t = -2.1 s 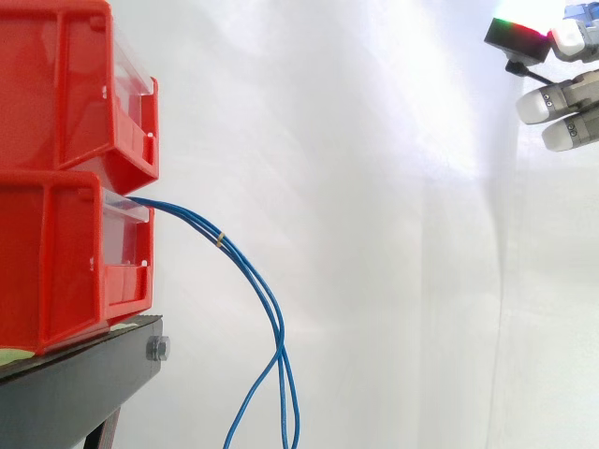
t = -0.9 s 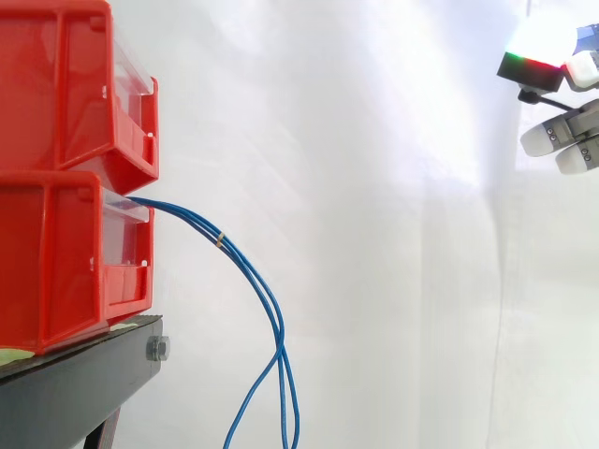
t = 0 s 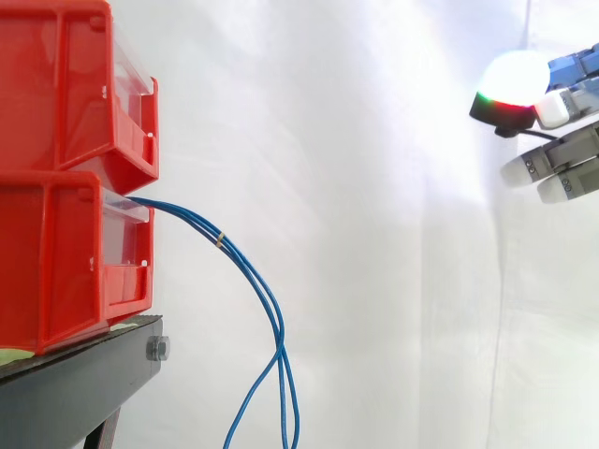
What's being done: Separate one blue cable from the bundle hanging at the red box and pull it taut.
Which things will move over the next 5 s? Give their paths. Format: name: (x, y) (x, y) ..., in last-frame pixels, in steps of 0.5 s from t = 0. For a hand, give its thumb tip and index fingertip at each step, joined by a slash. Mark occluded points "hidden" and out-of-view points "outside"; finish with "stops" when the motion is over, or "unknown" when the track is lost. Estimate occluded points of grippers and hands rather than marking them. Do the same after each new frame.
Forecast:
five-fingered robot hand: (597, 0)/(501, 73) (576, 12)/(470, 141) (543, 58)/(435, 187) (518, 105)/(417, 223) (490, 169)/(393, 278) (454, 188)/(358, 293) (380, 222)/(283, 322) (343, 251)/(239, 354) (338, 262)/(225, 367) (335, 254)/(220, 355) (332, 245)/(215, 343)

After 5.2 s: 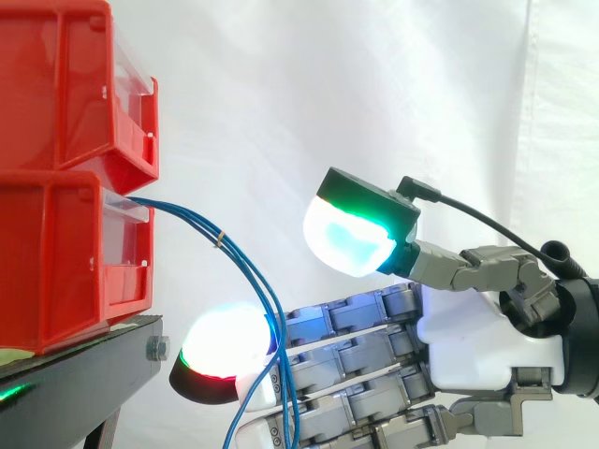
blue cable: (264, 283) (267, 281) (271, 279) (273, 279) (276, 278) (287, 268) (295, 259) (301, 251) (304, 250) (303, 255) (312, 251)
blue cable bundle: (257, 285) (260, 284) (263, 283) (267, 282) (271, 280) (285, 271) (295, 263) (301, 257) (305, 255) (302, 259) (311, 254)
five-fingered robot hand: (330, 241)/(213, 339) (326, 237)/(215, 322) (323, 229)/(216, 308) (323, 218)/(216, 296) (322, 210)/(217, 285) (316, 192)/(219, 264) (311, 186)/(224, 251) (308, 187)/(231, 245) (308, 189)/(236, 244) (314, 200)/(245, 255) (331, 213)/(262, 253)

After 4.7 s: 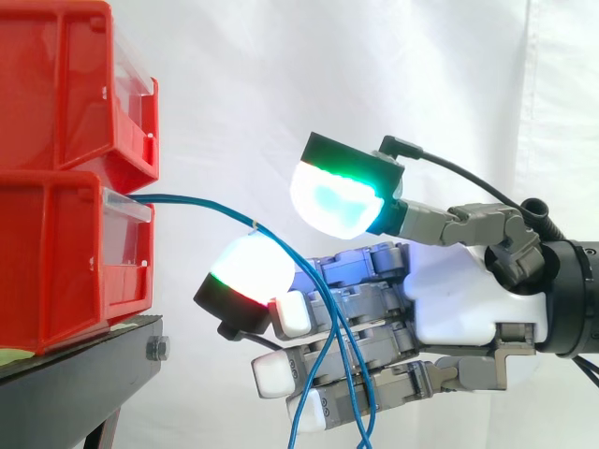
blue cable: (301, 259) (319, 245) (321, 247) (317, 250) (319, 250) (326, 246) (336, 239) (340, 236) stops
blue cable bundle: (299, 263) (318, 249) (320, 250) (317, 254) (318, 253) (324, 248) (336, 241) (339, 239) stops
five-fingered robot hand: (318, 206)/(250, 261) (339, 217)/(271, 248) (324, 217)/(284, 255) (329, 234)/(283, 260) (337, 211)/(283, 260) (343, 232)/(289, 252) (333, 213)/(300, 246) (333, 207)/(305, 245) (344, 214)/(306, 244) (335, 208)/(307, 245) (333, 204)/(308, 243)

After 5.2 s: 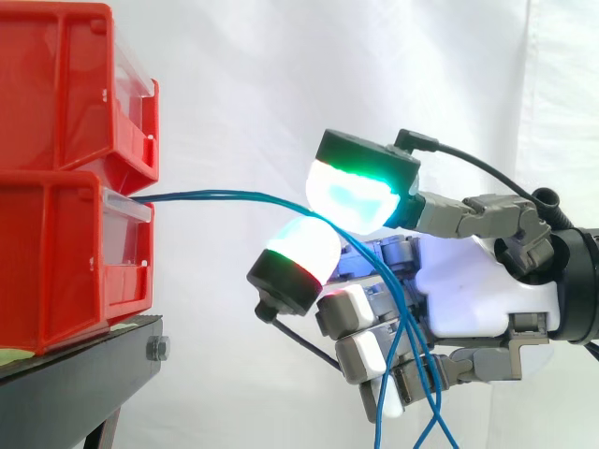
blue cable bundle: (343, 236) (345, 231) (347, 230) (349, 230) (350, 229) (352, 231) (353, 233) (349, 234) (341, 231) (345, 229) (343, 224)
five-fingered robot hand: (335, 203)/(309, 241) (357, 212)/(319, 239) (357, 212)/(321, 239) (350, 204)/(322, 240) (344, 197)/(324, 240) (358, 194)/(322, 239) (364, 193)/(320, 239) (334, 196)/(316, 240) (348, 204)/(316, 240) (365, 207)/(318, 239) (364, 215)/(321, 233)

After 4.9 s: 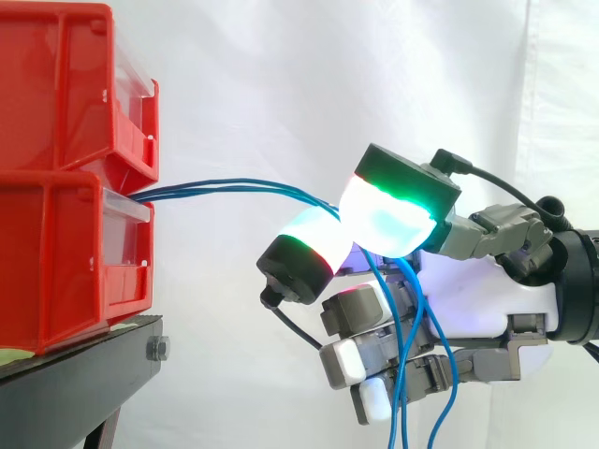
blue cable: (353, 224) (347, 229) (347, 230) (346, 231) (344, 233) (347, 232) (355, 225) (351, 228) (344, 233) (340, 237) (335, 242)
blue cable bundle: (344, 223) (340, 228) (344, 232) (346, 235) (338, 237) (319, 241) (289, 252) (277, 266) (269, 273) (267, 275) (264, 279)
five-fingered robot hand: (368, 221)/(323, 231) (348, 192)/(315, 239) (344, 185)/(312, 238) (340, 185)/(309, 238) (340, 207)/(311, 238) (345, 209)/(314, 239) (367, 227)/(322, 235) (358, 222)/(322, 242) (344, 199)/(317, 248) (342, 204)/(316, 254) (339, 224)/(317, 262)

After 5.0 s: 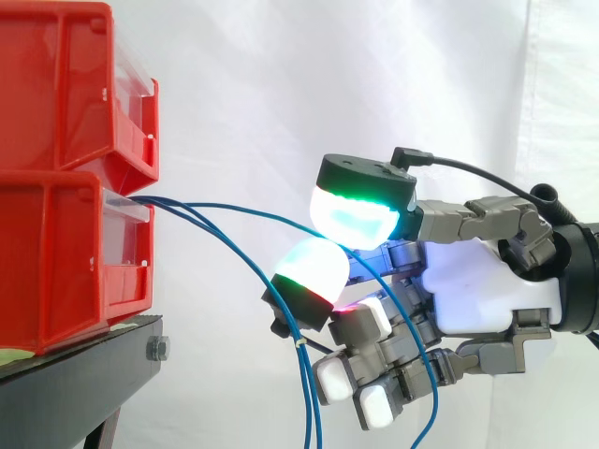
blue cable: (335, 242) (335, 243) (339, 250) (347, 254) (340, 252) (332, 253) (331, 265) (329, 267) (329, 267) (332, 280) (332, 289)
five-fingered robot hand: (339, 224)/(317, 262) (343, 224)/(316, 261) (348, 232)/(319, 268) (350, 233)/(320, 268) (349, 234)/(320, 269) (346, 234)/(321, 275) (342, 237)/(325, 292) (345, 252)/(328, 294) (349, 255)/(329, 295) (356, 269)/(337, 310) (359, 278)/(342, 320)

